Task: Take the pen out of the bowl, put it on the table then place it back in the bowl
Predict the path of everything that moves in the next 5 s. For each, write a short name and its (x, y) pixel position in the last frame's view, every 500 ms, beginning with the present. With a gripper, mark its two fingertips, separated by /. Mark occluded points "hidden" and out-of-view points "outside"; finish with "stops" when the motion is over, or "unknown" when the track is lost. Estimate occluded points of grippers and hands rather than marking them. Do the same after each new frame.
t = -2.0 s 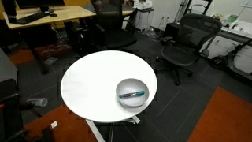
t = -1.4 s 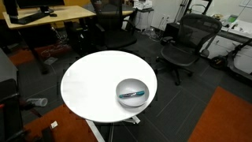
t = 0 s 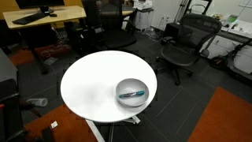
gripper: (103, 39)/(100, 31) (117, 64)/(114, 53) (119, 79)/(117, 66) (120, 83)/(119, 69) (120, 86)/(119, 72) (125, 91)/(123, 77) (130, 95)/(127, 81) (134, 100)/(130, 86) (136, 100)/(132, 86) (138, 101)/(133, 88) (136, 100)/(133, 91)

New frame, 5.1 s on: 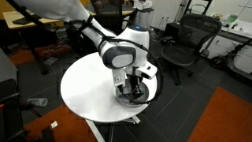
teal marker pen: (132, 94) (132, 92) (132, 88) (131, 81) (123, 72) (120, 69) (118, 74) (118, 78) (116, 80) (115, 80) (117, 82)
gripper: (136, 99)/(133, 92) (135, 96)/(134, 94) (137, 92)/(136, 90) (135, 83)/(134, 81) (127, 73)/(126, 71) (122, 69)/(121, 68) (123, 75)/(122, 73) (120, 78)/(119, 76) (121, 79)/(117, 75) (122, 79)/(115, 71) (121, 79)/(114, 72)

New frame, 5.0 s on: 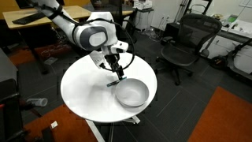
teal marker pen: (117, 82) (117, 81) (116, 81) (117, 80) (119, 78) (126, 69) (133, 71) (135, 80) (132, 91) (131, 96) (131, 96)
gripper: (121, 79)/(114, 72) (120, 82)/(114, 75) (121, 83)/(116, 77) (121, 82)/(119, 81) (122, 79)/(121, 77) (129, 69)/(127, 67) (139, 71)/(137, 69) (139, 82)/(138, 79) (137, 89)/(137, 87) (139, 94)/(136, 85) (139, 88)/(135, 76)

